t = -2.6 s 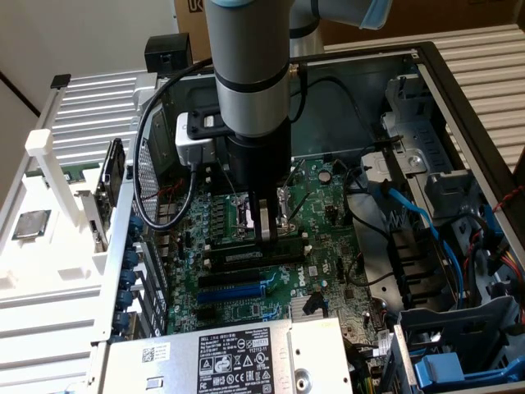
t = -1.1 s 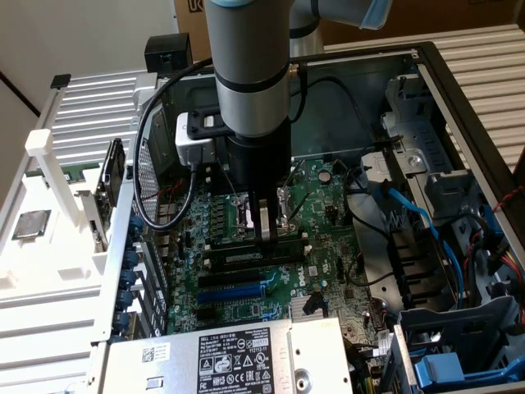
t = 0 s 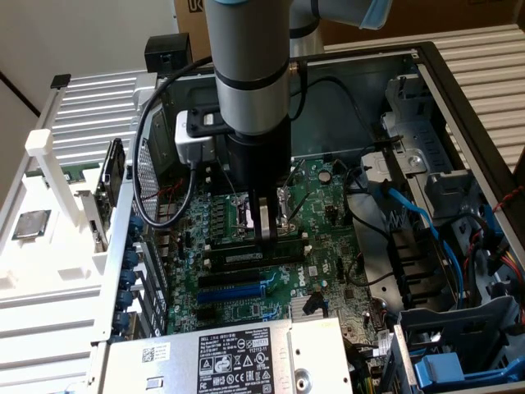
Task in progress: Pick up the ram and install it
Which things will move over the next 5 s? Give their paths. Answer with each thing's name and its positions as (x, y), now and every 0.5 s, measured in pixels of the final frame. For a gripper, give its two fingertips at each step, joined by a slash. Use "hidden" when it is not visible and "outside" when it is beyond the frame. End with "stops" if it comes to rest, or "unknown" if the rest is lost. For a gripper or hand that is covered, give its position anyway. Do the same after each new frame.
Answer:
black robot gripper: (267, 257)/(267, 246) (267, 253)/(266, 242) (266, 249)/(266, 238) (266, 247)/(265, 237) (266, 244)/(265, 236) (266, 241)/(265, 235) stops

